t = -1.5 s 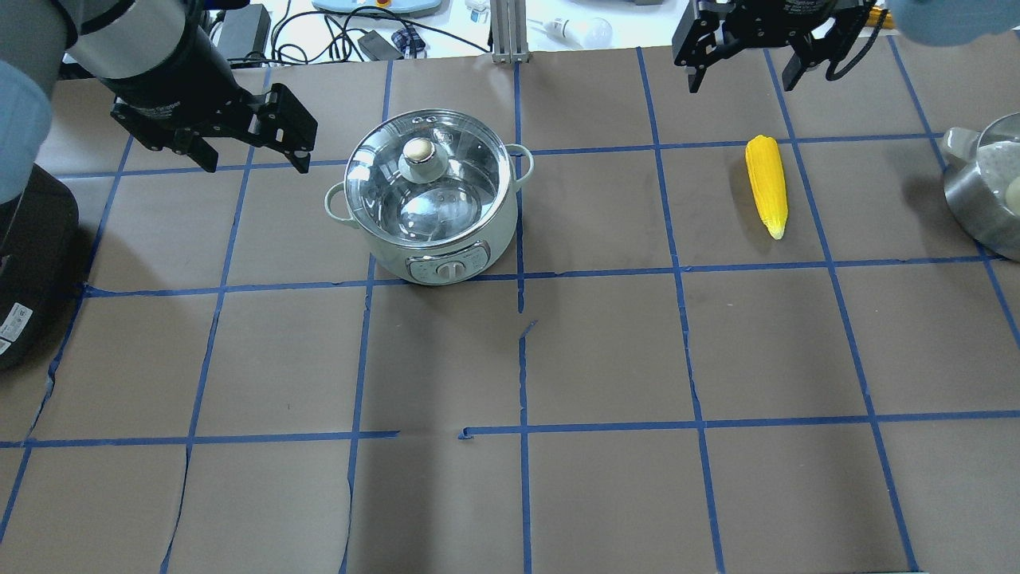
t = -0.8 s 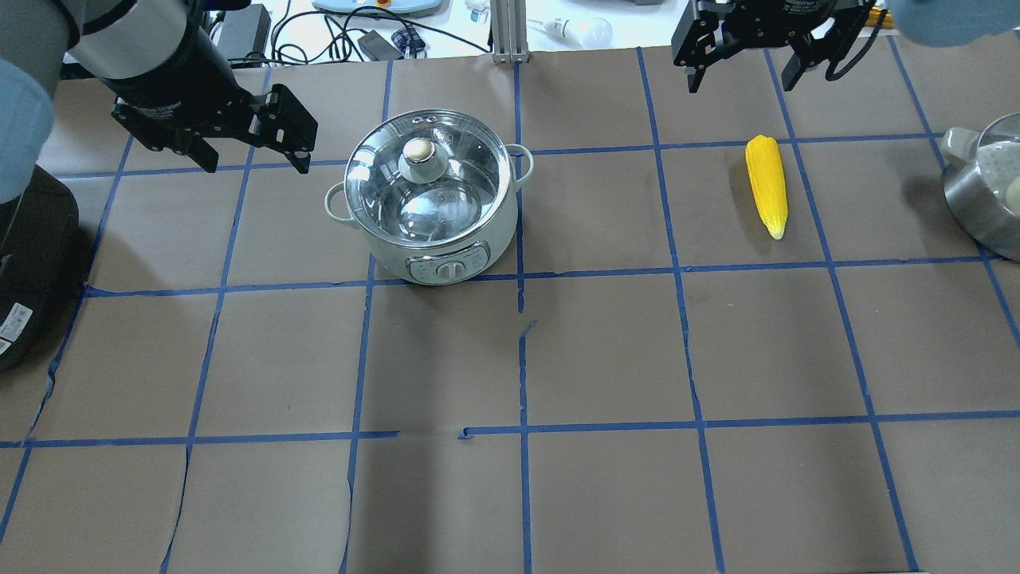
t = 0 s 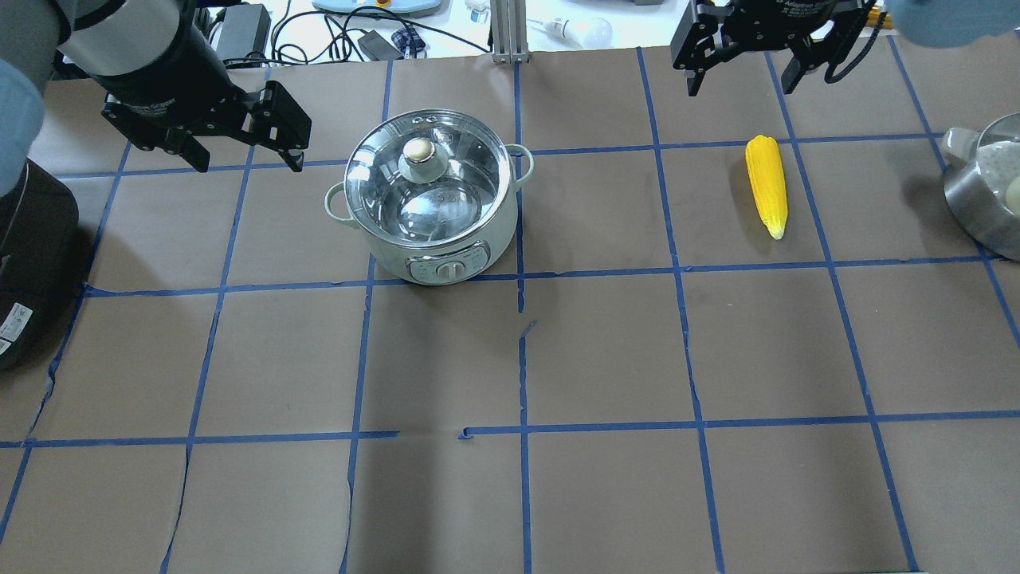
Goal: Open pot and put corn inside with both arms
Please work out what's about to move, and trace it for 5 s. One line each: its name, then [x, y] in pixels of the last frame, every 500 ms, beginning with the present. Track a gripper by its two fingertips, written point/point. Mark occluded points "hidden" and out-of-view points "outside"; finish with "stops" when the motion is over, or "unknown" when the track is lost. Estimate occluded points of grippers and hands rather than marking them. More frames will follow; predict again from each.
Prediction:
glass pot lid: [427, 177] [427, 177] [427, 177] [427, 177] [427, 177] [427, 177] [427, 177] [427, 177] [430, 177] [425, 171] [350, 151]
yellow corn cob: [767, 185] [767, 185] [767, 185] [767, 185] [767, 185] [767, 185] [767, 185] [767, 185] [770, 182] [787, 151] [744, 116]
robot's left gripper: [211, 166]/[297, 164] [205, 158]/[292, 153] [200, 145]/[288, 140] [245, 133]/[326, 123] [336, 130]/[404, 123] [389, 146]/[449, 139] [402, 151]/[449, 145] [401, 157]/[448, 151] [403, 160]/[443, 155] [403, 155]/[436, 151] [333, 129]/[367, 124]
robot's right gripper: [694, 89]/[780, 87] [694, 90]/[780, 88] [694, 90]/[780, 87] [710, 82]/[795, 81] [794, 83]/[873, 85] [787, 103]/[851, 101] [754, 163]/[809, 161] [745, 189]/[792, 187] [758, 185]/[782, 184] [774, 158]/[800, 156] [735, 114]/[759, 112]

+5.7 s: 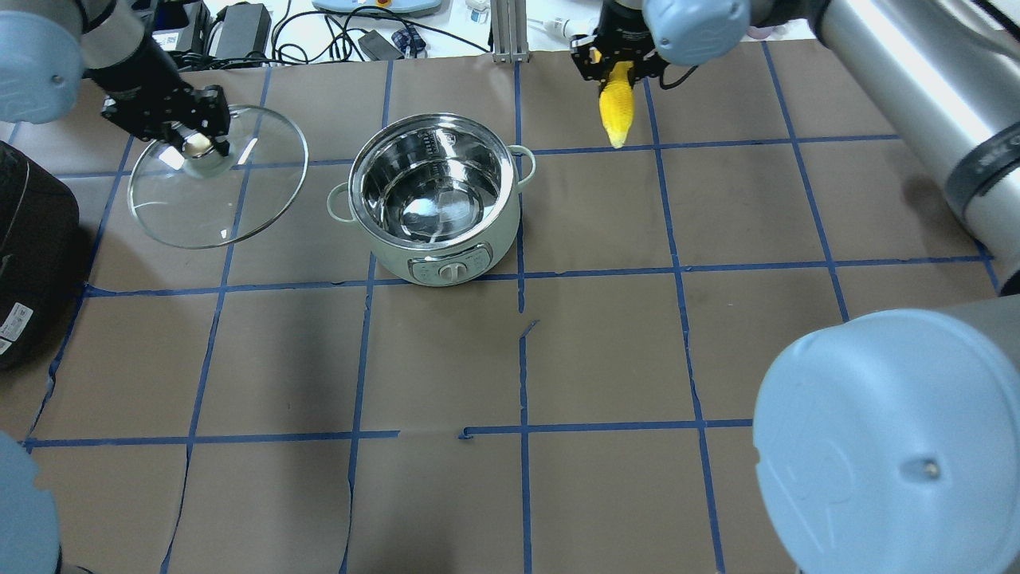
glass pot lid: [218, 175] [205, 224] [199, 259] [206, 267] [214, 275] stops
yellow corn cob: [615, 97] [502, 144] [427, 178] [426, 187] [426, 195] stops
robot's left gripper: [169, 173]/[202, 170] [171, 219]/[201, 218] [172, 246]/[201, 244] [179, 253]/[207, 251] [184, 258]/[215, 256] [164, 246]/[215, 243] [165, 186]/[227, 188] [213, 140]/[286, 144] [254, 133]/[334, 136] [237, 125]/[318, 125] [214, 128]/[296, 124]
robot's right gripper: [564, 97]/[586, 97] [446, 145]/[467, 144] [414, 179]/[435, 178] [400, 178]/[443, 175] [428, 164]/[492, 155] [559, 130]/[633, 126] [671, 130]/[753, 127] [680, 141]/[765, 138] stops

